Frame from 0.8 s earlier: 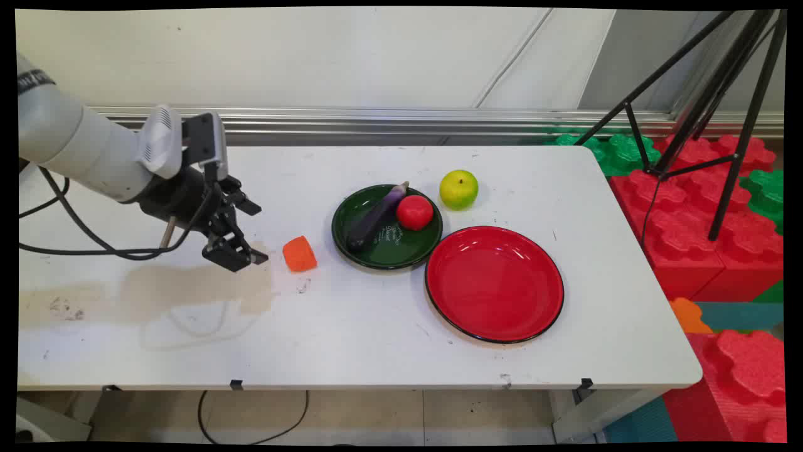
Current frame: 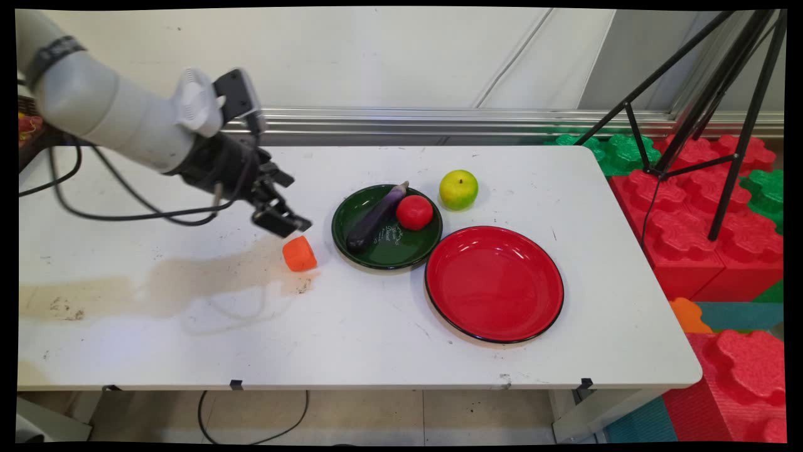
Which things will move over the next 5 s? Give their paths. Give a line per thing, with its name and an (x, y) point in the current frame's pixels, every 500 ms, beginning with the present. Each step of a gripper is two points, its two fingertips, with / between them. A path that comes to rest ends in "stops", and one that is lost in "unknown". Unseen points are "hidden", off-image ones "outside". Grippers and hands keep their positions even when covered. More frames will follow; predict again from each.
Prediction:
purple eggplant: (375, 217) (375, 217) (375, 217) (375, 217) (375, 217) (375, 217) (374, 210) (372, 200) (371, 178) (390, 166) (416, 162)
black robot gripper: (309, 226)/(292, 181) (346, 210)/(326, 179) (366, 212)/(344, 189) (378, 222)/(357, 200) (383, 232)/(361, 212) (379, 229)/(364, 215) (377, 220)/(362, 206) (374, 207)/(361, 194) (374, 186)/(360, 172) (390, 176)/(377, 160) (412, 175)/(399, 157)

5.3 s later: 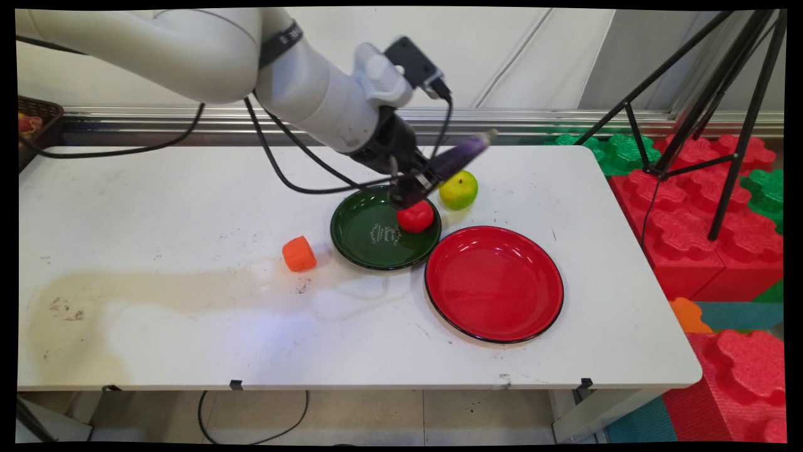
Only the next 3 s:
purple eggplant: (439, 171) (470, 187) (494, 207) (500, 227) (498, 237) (494, 248) (495, 257)
black robot gripper: (429, 187)/(420, 168) (447, 206)/(446, 184) (457, 225)/(464, 198) (463, 240)/(473, 214) (461, 247)/(473, 221) (458, 254)/(471, 228) (460, 259)/(472, 234)

